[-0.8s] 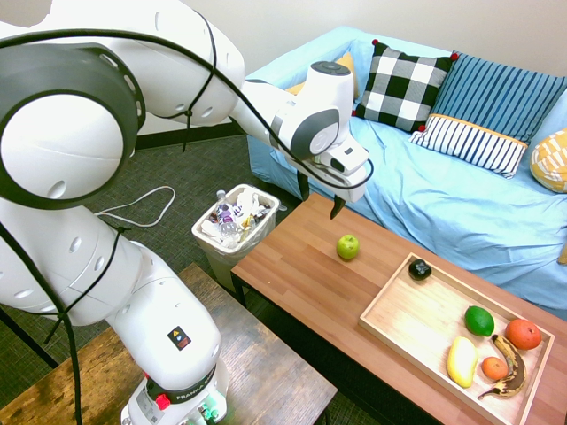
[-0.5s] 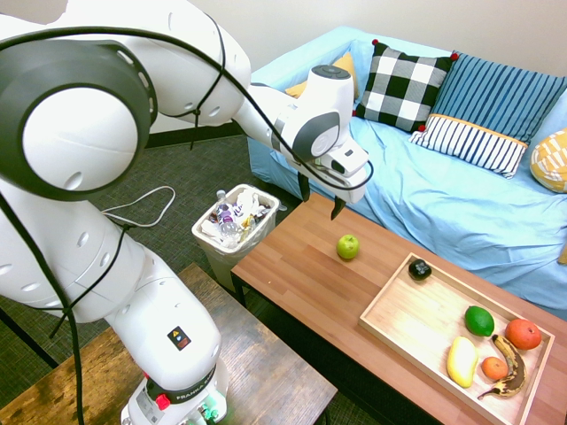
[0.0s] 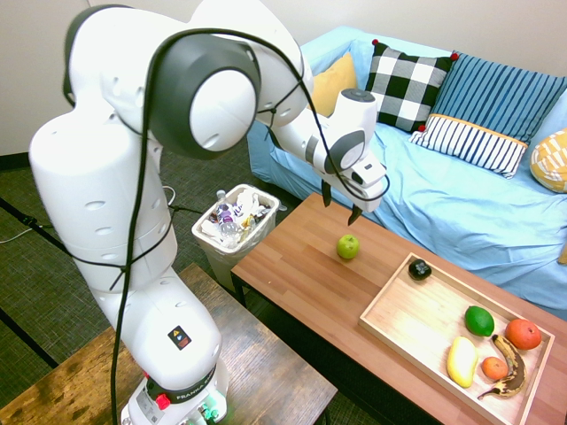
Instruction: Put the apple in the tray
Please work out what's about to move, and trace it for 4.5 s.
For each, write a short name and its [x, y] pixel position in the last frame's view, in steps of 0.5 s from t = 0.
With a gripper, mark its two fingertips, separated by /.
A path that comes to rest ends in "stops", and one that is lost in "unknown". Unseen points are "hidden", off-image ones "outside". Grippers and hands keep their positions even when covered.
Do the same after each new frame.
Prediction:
green apple: [347, 247] [347, 247] [347, 247] [349, 247] [368, 249] [388, 250] [416, 275] [433, 306] [435, 318] [434, 320]
gripper: [349, 221]/[328, 204] [353, 235]/[335, 219] [352, 249]/[336, 233] [354, 256]/[338, 240] [353, 255]/[341, 241] [383, 249]/[369, 233] [422, 287]/[409, 267] [440, 325]/[428, 304] [438, 334]/[427, 312] [438, 332]/[425, 310]

